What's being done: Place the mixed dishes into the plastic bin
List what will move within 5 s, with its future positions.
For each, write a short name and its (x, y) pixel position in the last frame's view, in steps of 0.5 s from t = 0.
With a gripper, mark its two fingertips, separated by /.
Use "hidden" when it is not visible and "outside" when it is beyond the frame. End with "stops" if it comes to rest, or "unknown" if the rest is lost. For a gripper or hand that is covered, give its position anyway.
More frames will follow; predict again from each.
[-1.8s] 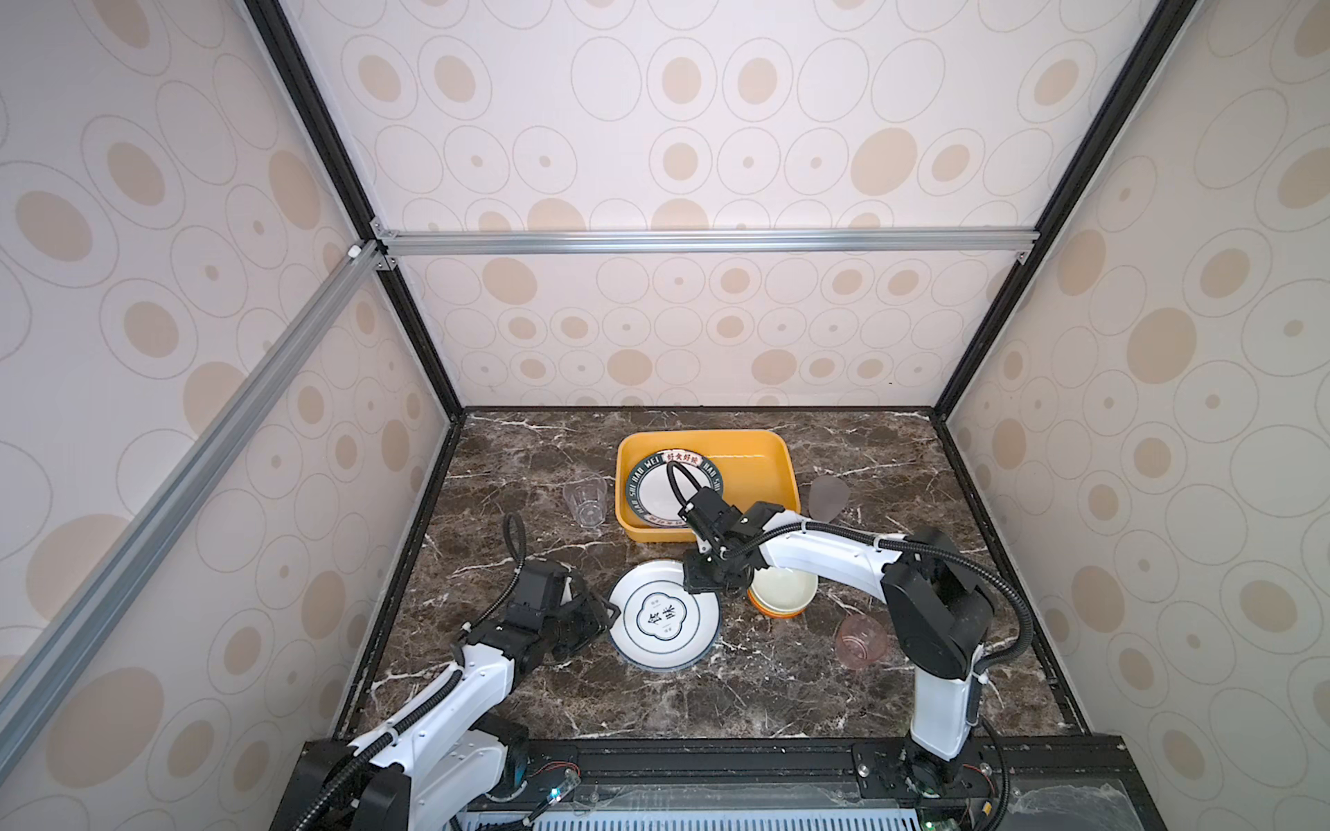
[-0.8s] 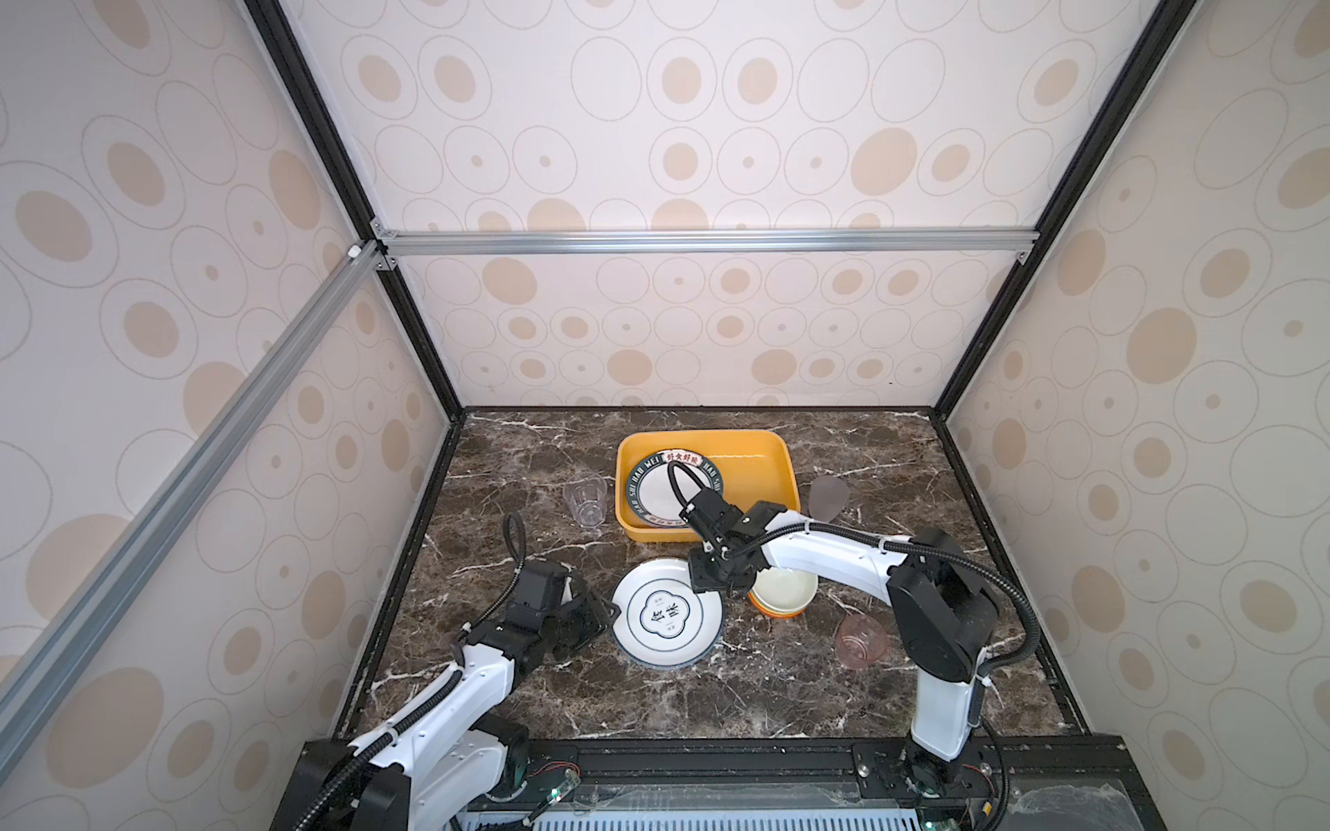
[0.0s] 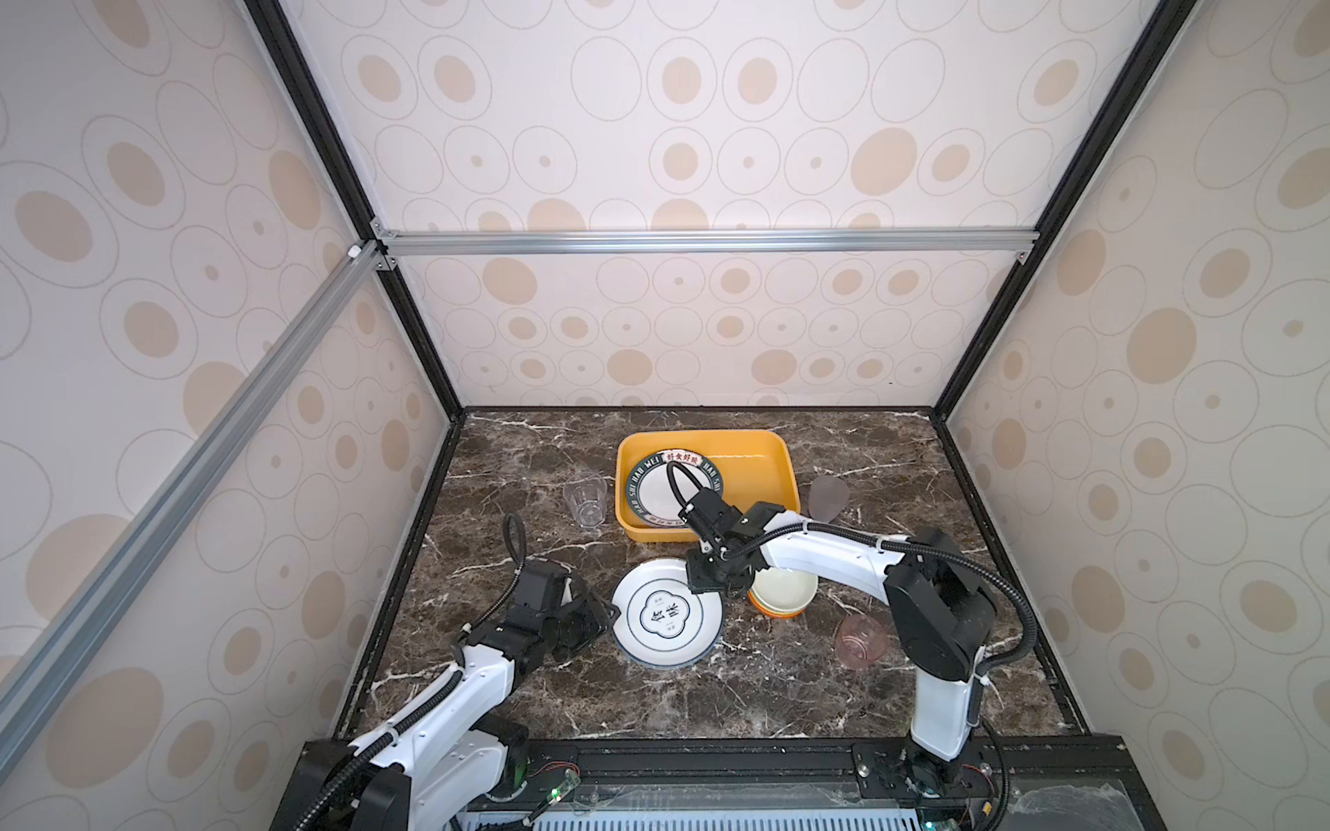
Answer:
white plate with black emblem: (665, 613) (668, 610) (669, 609) (667, 611) (661, 613) (654, 615) (651, 615) (651, 609) (656, 580) (666, 556) (676, 535)
robot's left gripper: (600, 628)/(619, 612) (600, 628)/(619, 612) (600, 627)/(620, 612) (600, 631)/(619, 615) (600, 632)/(619, 616) (602, 630)/(618, 617) (606, 628)/(610, 624) (609, 617)/(611, 616) (613, 590)/(615, 589) (622, 566)/(624, 565) (632, 547)/(634, 546)
robot's right gripper: (685, 584)/(706, 583) (688, 582)/(711, 580) (690, 579)/(714, 577) (688, 581)/(710, 580) (686, 585)/(703, 584) (687, 587)/(695, 586) (687, 587)/(694, 587) (682, 577)/(697, 576) (693, 559)/(711, 559) (726, 540)/(744, 545) (721, 531)/(731, 536)

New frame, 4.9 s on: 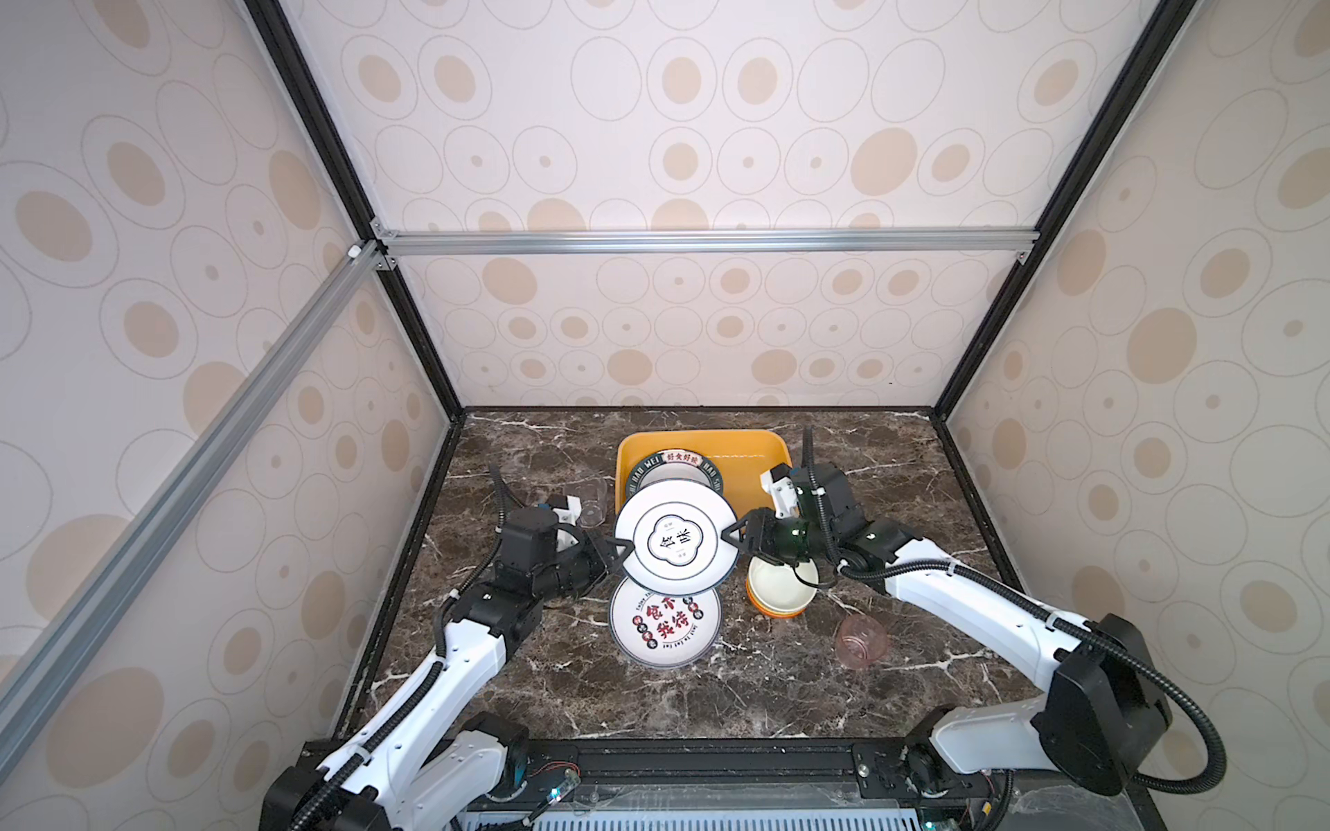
white plate with black emblem: (675, 536) (682, 532) (691, 518) (694, 494) (688, 481) (680, 477) (678, 477) stops
robot's left gripper: (632, 548)/(633, 546) (633, 545)/(639, 538) (627, 543)/(643, 526) (618, 557)/(635, 538) (616, 564)/(634, 545) (613, 566)/(632, 547) (612, 568)/(631, 549) (611, 572)/(630, 552) stops
robot's right gripper: (722, 533)/(733, 539) (726, 524)/(727, 525) (738, 514)/(739, 515) (736, 488)/(737, 489) (725, 475)/(727, 476) (717, 473)/(719, 474) (713, 472)/(714, 473) (710, 472)/(713, 475) (710, 474)/(717, 479) (717, 480)/(726, 485) (724, 480)/(732, 485)

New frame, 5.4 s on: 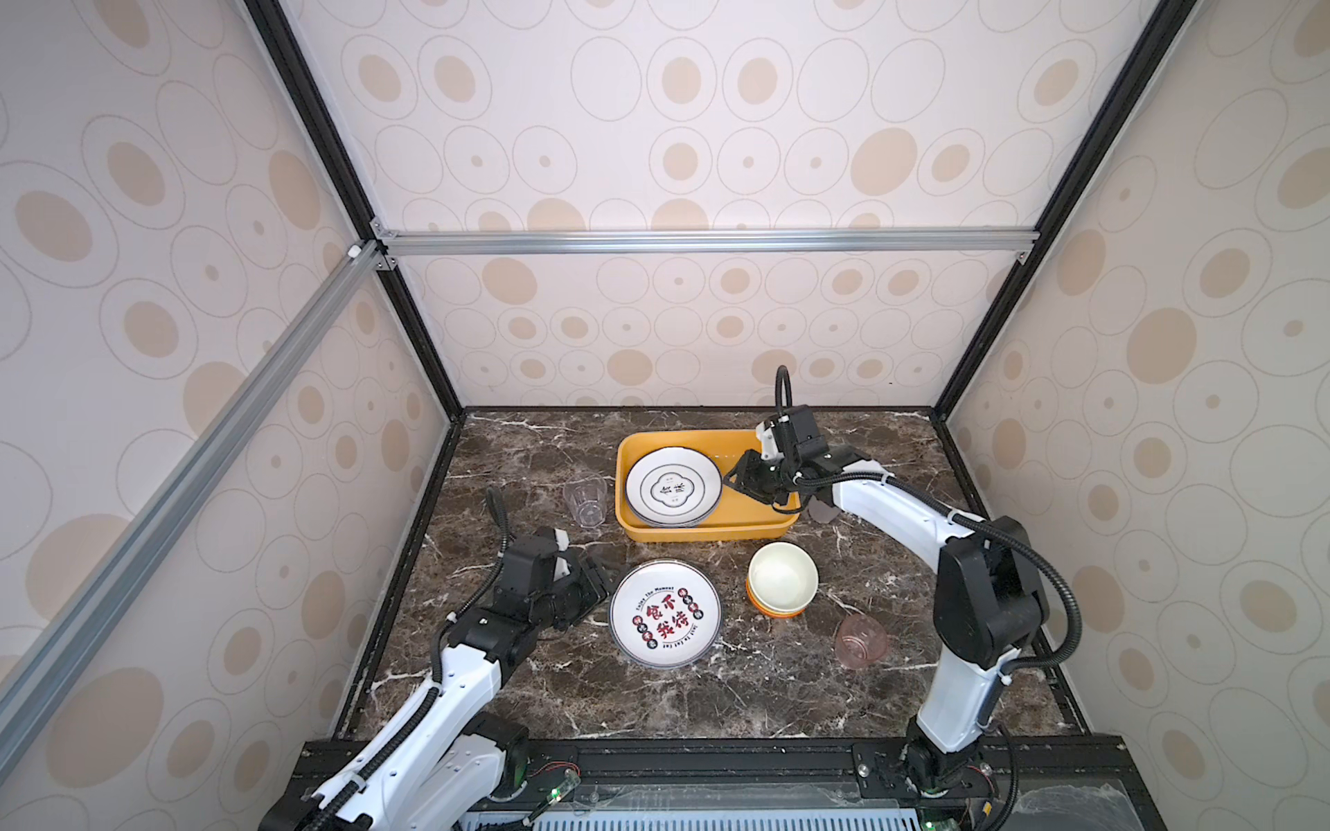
white plate with red characters: (665, 613) (665, 613) (665, 613) (666, 612) (669, 611) (671, 609) (670, 596) (670, 583) (679, 565) (685, 552) (689, 547)
robot's left gripper: (604, 590)/(625, 572) (598, 598)/(619, 583) (598, 613)/(618, 599) (605, 630)/(620, 619) (615, 629)/(623, 621) (622, 619)/(624, 618) (619, 619)/(620, 617) (622, 592)/(623, 591) (629, 575)/(630, 574) (635, 563)/(636, 562) (636, 562)/(641, 556)
robot's right gripper: (723, 477)/(735, 483) (723, 520)/(738, 525) (705, 574)/(720, 576) (695, 580)/(709, 581) (694, 578)/(708, 579) (694, 579)/(708, 580) (695, 575)/(709, 576) (707, 559)/(722, 562) (727, 538)/(743, 542) (729, 534)/(741, 538) (731, 529)/(733, 530)

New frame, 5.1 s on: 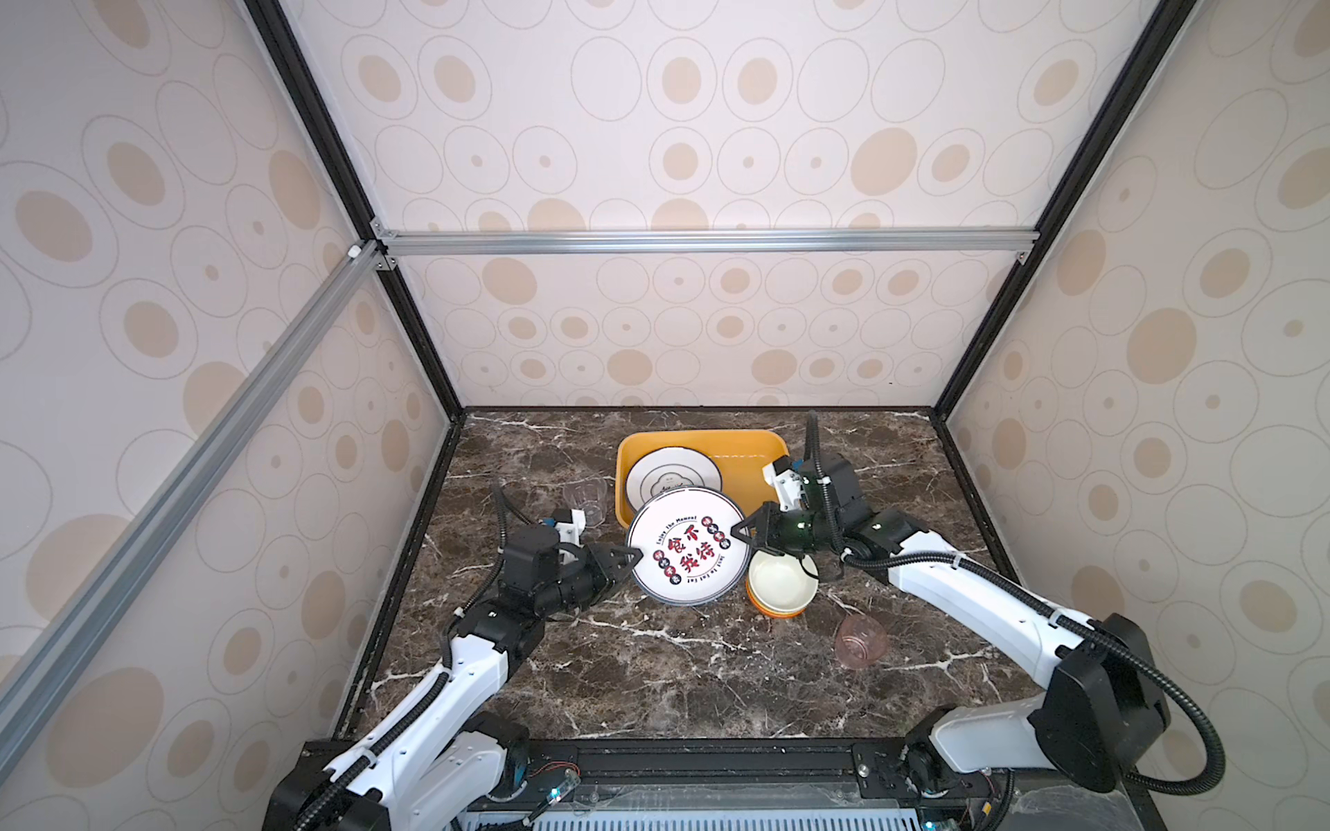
white plate with red characters: (690, 546) (699, 512) (695, 486) (686, 477) (683, 476) (682, 476) (678, 477) stops
robot's right gripper: (732, 529)/(734, 529) (745, 508)/(746, 508) (734, 471)/(735, 472) (722, 465)/(724, 466) (718, 464)/(719, 464) (716, 466)/(717, 466) (713, 468)/(714, 469) (707, 469)/(715, 474) (717, 478)/(725, 482) (726, 468)/(737, 473) (753, 479)/(770, 485)

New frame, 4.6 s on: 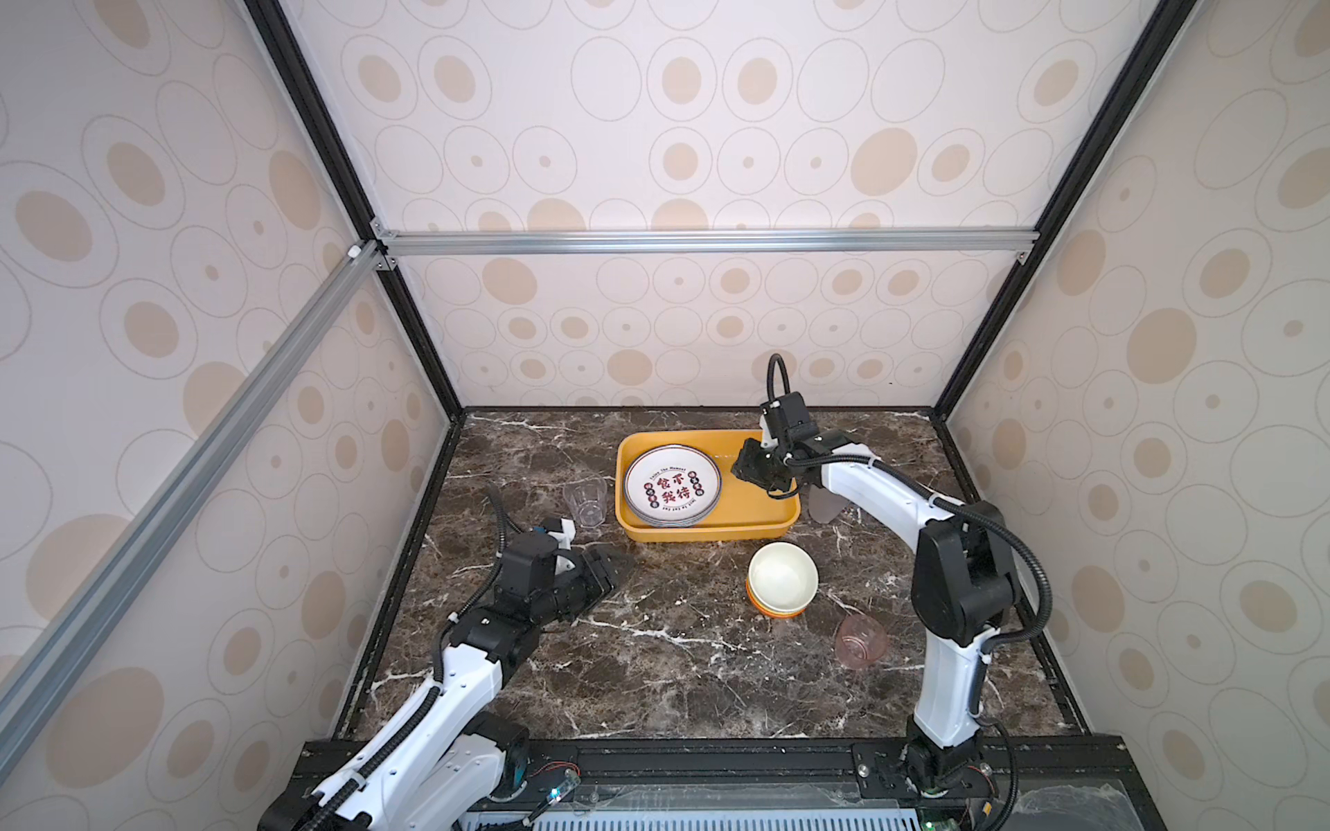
cream bowl: (781, 578) (781, 578) (781, 578) (781, 578) (781, 578) (781, 578) (785, 574) (785, 560) (771, 525) (758, 484) (754, 457)
robot's left gripper: (615, 577)/(633, 561) (627, 567)/(649, 552) (670, 558)/(696, 548) (694, 557)/(725, 553) (694, 559)/(725, 556) (694, 559)/(725, 556) (695, 559)/(725, 556) (693, 557)/(724, 554) (680, 544)/(712, 540) (667, 542)/(700, 536) (659, 542)/(691, 535)
robot's right gripper: (731, 465)/(743, 470) (765, 486)/(783, 491) (807, 529)/(826, 534) (812, 559)/(830, 564) (809, 572)/(824, 576) (807, 576)/(815, 578) (809, 580)/(812, 580) (814, 567)/(816, 568) (799, 528)/(801, 528) (782, 486)/(784, 487) (779, 462)/(780, 463)

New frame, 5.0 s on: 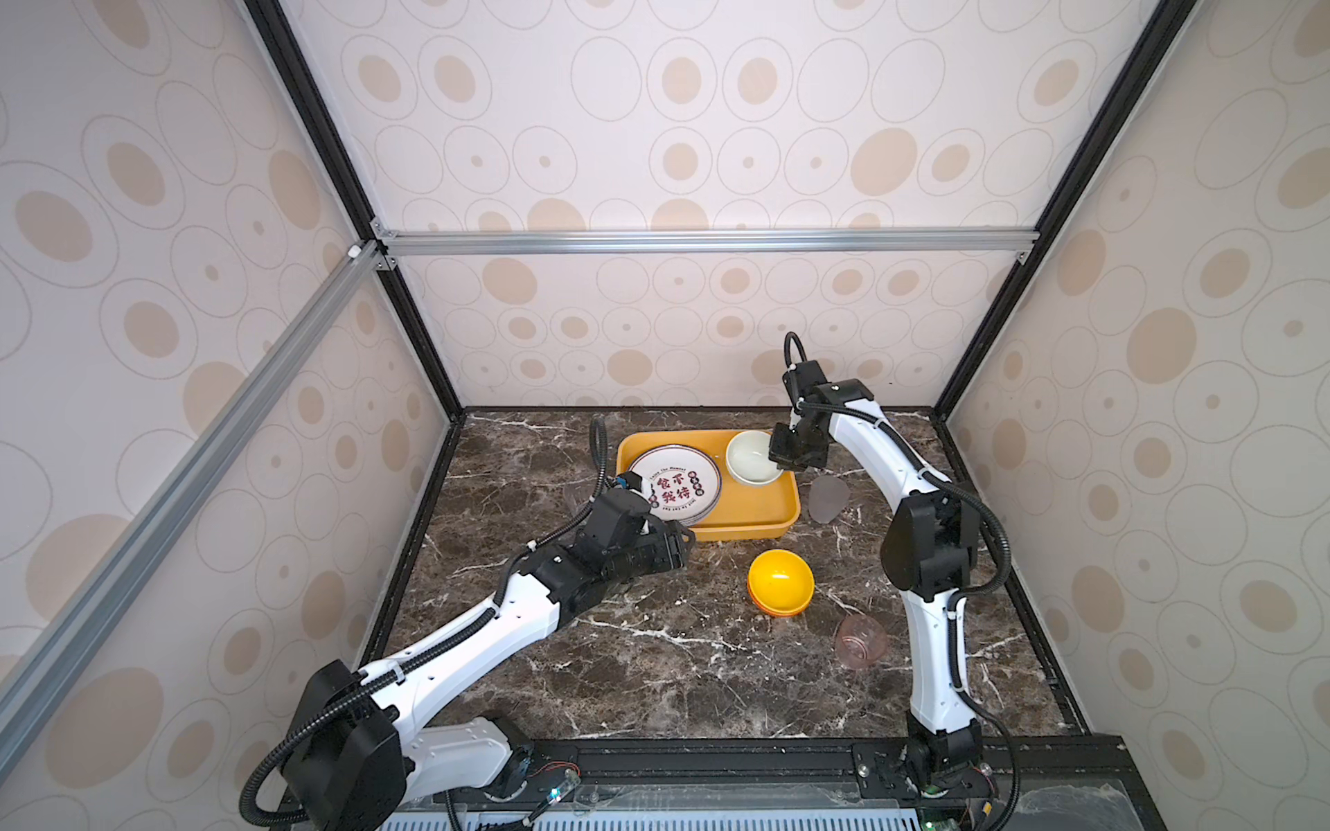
robot's left gripper: (659, 542)/(691, 535) (649, 546)/(681, 538) (647, 548)/(679, 539) (646, 549)/(678, 541) (646, 550)/(678, 541) (644, 554)/(676, 545) (643, 556)/(675, 547) (645, 556)/(676, 547) (659, 557)/(689, 550) (693, 559)/(724, 556) (702, 564)/(733, 562)
robot's right gripper: (779, 462)/(780, 463) (771, 458)/(772, 458) (770, 464)/(772, 464) (769, 461)/(771, 461) (769, 461)/(770, 462) (769, 462)/(770, 463) (766, 463)/(775, 467) (774, 453)/(786, 459) (800, 490)/(814, 495) (817, 545)/(831, 548) (805, 574)/(820, 577)

